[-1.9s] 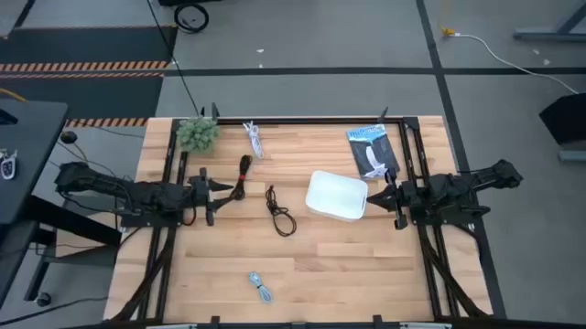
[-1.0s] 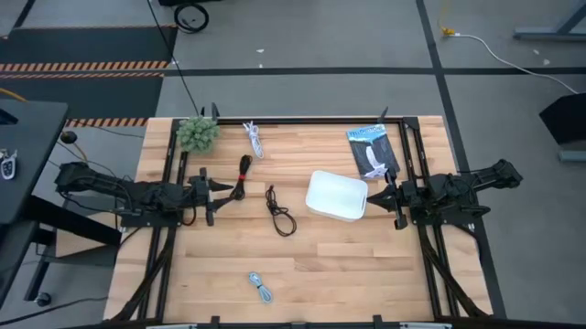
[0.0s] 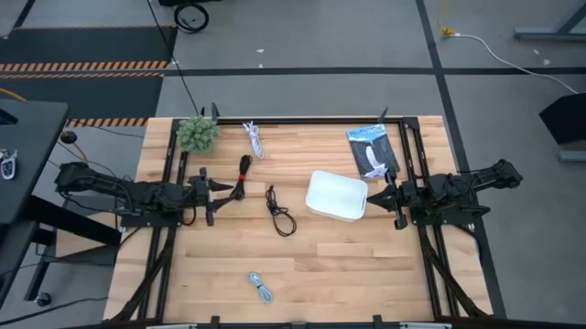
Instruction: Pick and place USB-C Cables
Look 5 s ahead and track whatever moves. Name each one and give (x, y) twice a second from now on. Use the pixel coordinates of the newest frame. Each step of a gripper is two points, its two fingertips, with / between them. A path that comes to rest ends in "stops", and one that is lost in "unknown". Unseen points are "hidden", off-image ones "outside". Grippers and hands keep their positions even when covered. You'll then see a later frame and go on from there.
robot's right gripper: (367, 200)/(367, 199) (367, 200)/(367, 199) (367, 200)/(367, 199) (380, 186)/(380, 185) (381, 185)/(381, 184) (380, 171)/(379, 170) (350, 170)/(350, 169) (315, 186)/(315, 184) (291, 203)/(292, 193) (280, 222)/(280, 207) (287, 231)/(285, 217)

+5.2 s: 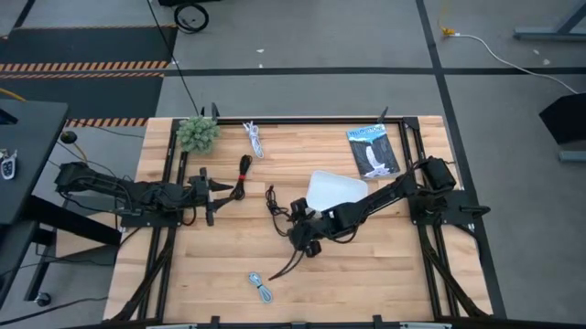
black cable: (280, 212) (280, 212) (280, 212) (280, 211) (279, 211) (278, 210) (278, 209) (279, 206) (296, 200) (313, 195) (330, 189)
robot's right gripper: (292, 234)/(288, 221) (286, 236)/(283, 223) (256, 230)/(255, 216) (274, 218)/(275, 204) (272, 215)/(277, 197) (274, 216)/(276, 204) (276, 213)/(276, 211) (282, 207)/(282, 204) (315, 197)/(316, 194) (335, 192)/(336, 190) (331, 190)/(332, 188)

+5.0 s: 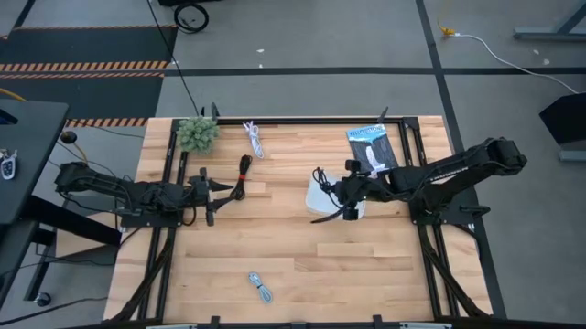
black cable: (330, 189) (334, 192) (338, 195) (337, 201) stops
light blue cable: (261, 287) (261, 287) (261, 287) (261, 287) (261, 287) (261, 287) (261, 287) (261, 287) (263, 285) (272, 273) (282, 255)
robot's right gripper: (331, 190)/(332, 188) (341, 193)/(340, 191) (340, 194)/(339, 191) (328, 191)/(327, 181) (289, 200)/(291, 189) (253, 216)/(254, 205) (235, 250)/(236, 236) (248, 282)/(246, 263) (261, 298)/(257, 278) (276, 274)/(274, 256) (285, 260)/(287, 244)

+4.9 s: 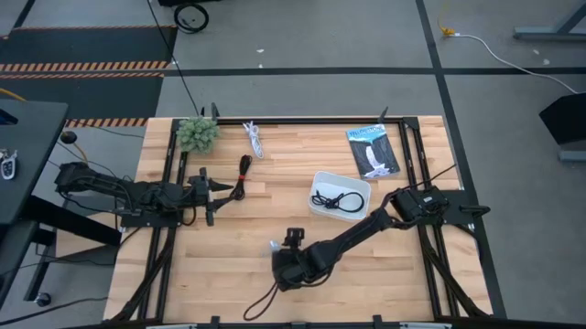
robot's right gripper: (282, 262)/(284, 245) (288, 257)/(290, 245) (290, 256)/(290, 252) (291, 252)/(291, 252) (290, 251)/(290, 250) (281, 256)/(283, 245) (286, 256)/(288, 246) (297, 242)/(298, 239) (323, 217)/(323, 214) (338, 200)/(339, 196) (334, 195)/(338, 185)

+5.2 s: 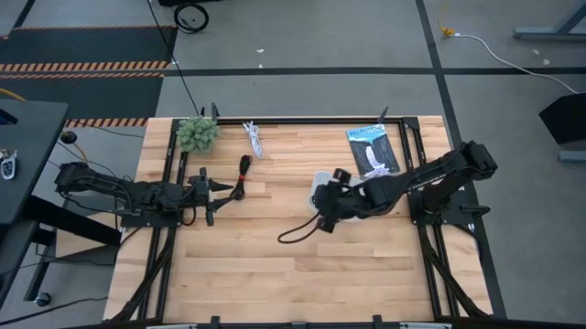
black cable with red tie: (242, 177) (242, 177) (242, 177) (242, 177) (242, 177) (242, 177) (252, 180) (275, 187) (287, 194) (290, 200) (291, 204)
robot's left gripper: (233, 187)/(235, 197) (233, 187)/(235, 197) (232, 180)/(234, 187) (228, 183)/(234, 191) (228, 187)/(239, 198) (232, 190)/(238, 197) (239, 192)/(240, 193) (257, 202)/(258, 204) (269, 209)/(269, 211) (269, 213)/(269, 215) (268, 217)/(269, 219)
robot's right gripper: (315, 202)/(318, 191) (285, 194)/(289, 183) (276, 202)/(280, 191) (289, 202)/(293, 190) (290, 202)/(295, 190) (290, 200)/(294, 188) (289, 208)/(293, 196) (294, 213)/(297, 201) (296, 222)/(297, 213) (290, 212)/(293, 201) (287, 208)/(288, 199)

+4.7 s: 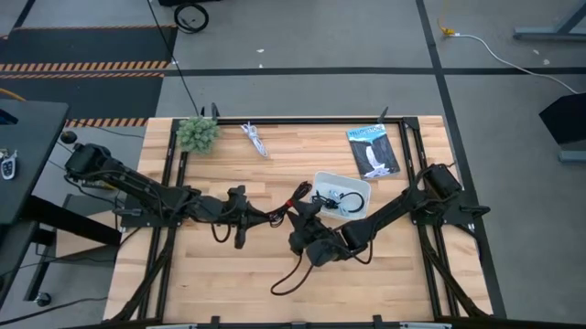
black cable with red tie: (290, 204) (291, 205) (293, 205) (307, 201) (325, 196) (333, 194) (335, 194) stops
robot's left gripper: (269, 216)/(269, 218) (268, 217)/(269, 219) (268, 215)/(269, 221) (260, 201)/(262, 214) (257, 205)/(258, 216) (257, 204)/(258, 215) (257, 204)/(258, 215) (261, 197)/(265, 207) (254, 165)/(260, 170) (261, 152)/(271, 158) (256, 154)/(265, 159)
robot's right gripper: (288, 211)/(290, 200) (286, 208)/(286, 203) (286, 208)/(286, 205) (299, 203)/(300, 201) (315, 204)/(317, 200) (336, 199)/(338, 195) (334, 202)/(339, 195) (335, 199)/(342, 190) (336, 187)/(343, 177) stops

